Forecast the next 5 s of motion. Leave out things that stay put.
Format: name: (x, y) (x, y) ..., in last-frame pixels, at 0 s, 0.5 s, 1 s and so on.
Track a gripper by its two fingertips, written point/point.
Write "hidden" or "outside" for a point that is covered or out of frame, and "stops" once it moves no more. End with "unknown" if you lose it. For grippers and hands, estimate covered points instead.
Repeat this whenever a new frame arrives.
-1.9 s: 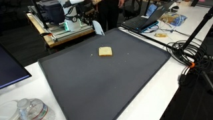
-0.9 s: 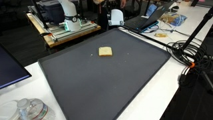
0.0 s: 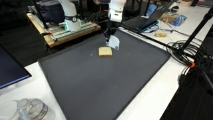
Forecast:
white plastic dough scraper: (113, 43) (111, 49) (111, 49) (111, 49) (111, 49) (111, 50) (111, 50) (111, 50) (112, 51) stops
gripper: (108, 42)/(108, 41) (105, 48)/(106, 47) (106, 48)/(106, 48) (106, 48)/(106, 48) (106, 48)/(106, 48) (105, 48)/(105, 47) (105, 48)/(105, 48) (105, 48)/(106, 48) (106, 49)/(107, 49) (108, 50)/(108, 50) (108, 50)/(108, 50)

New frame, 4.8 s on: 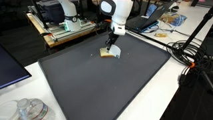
slice of bread: (107, 52) (106, 52) (102, 51) (98, 49) stops
white plastic dough scraper: (114, 51) (113, 51) (107, 49) (102, 47) (102, 47) (106, 49) (113, 51) (117, 53) (112, 44) (107, 33) (111, 24)
gripper: (108, 50)/(108, 50) (107, 50)/(107, 49) (102, 48)/(102, 47) (96, 46)/(96, 45) (96, 46)/(97, 45) (100, 47)/(100, 47) (107, 50)/(107, 50) (111, 52)/(111, 52) (106, 43)/(106, 43) (101, 32)/(101, 32) (105, 23)/(105, 23)

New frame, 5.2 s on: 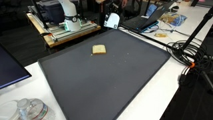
white plastic dough scraper: (112, 21) (114, 24) (116, 28) (116, 33) (114, 41) (110, 48) (104, 50) (96, 47) (93, 39) (93, 33) (94, 31)
gripper: (106, 21)/(107, 21) (109, 22)/(109, 22) (111, 26)/(111, 26) (113, 32)/(113, 32) (111, 39)/(111, 40) (106, 46)/(107, 46) (100, 49)/(101, 49) (93, 47)/(94, 46) (90, 39)/(90, 39) (91, 34)/(91, 34) (90, 34)/(91, 33)

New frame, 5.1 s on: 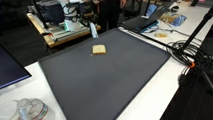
white plastic dough scraper: (94, 31) (99, 25) (103, 26) (105, 28) (106, 32) (105, 37) (104, 41) (104, 43) stops
gripper: (91, 33)/(92, 33) (96, 28)/(96, 27) (100, 24)/(101, 24) (104, 24)/(104, 24) (102, 32)/(103, 32) (101, 36)/(102, 36) (100, 39)/(100, 39) (100, 42)/(100, 42) stops

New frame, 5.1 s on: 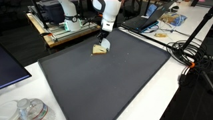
white plastic dough scraper: (105, 45) (107, 46) (108, 46) (109, 47) (109, 46) (106, 46) (106, 45) (106, 44) (107, 43) (108, 39) (110, 33)
gripper: (100, 43)/(101, 43) (102, 44)/(103, 44) (104, 45)/(104, 45) (104, 45)/(104, 45) (103, 45)/(103, 44) (101, 44)/(101, 44) (100, 43)/(100, 43) (100, 43)/(101, 42) (101, 42)/(101, 42) (102, 39)/(102, 39) (104, 32)/(105, 32)

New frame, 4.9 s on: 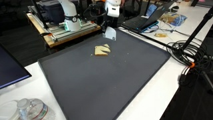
white plastic dough scraper: (110, 34) (111, 30) (114, 27) (118, 26) (121, 28) (123, 32) (122, 37) (119, 37) (117, 33) (115, 27) (111, 25)
gripper: (104, 33)/(104, 33) (106, 29)/(106, 29) (109, 26)/(109, 26) (114, 24)/(114, 25) (117, 27)/(118, 28) (120, 32)/(120, 32) (118, 37)/(118, 37) (116, 38)/(116, 38) (114, 34)/(114, 34) (111, 29)/(112, 29) (108, 27)/(108, 27)

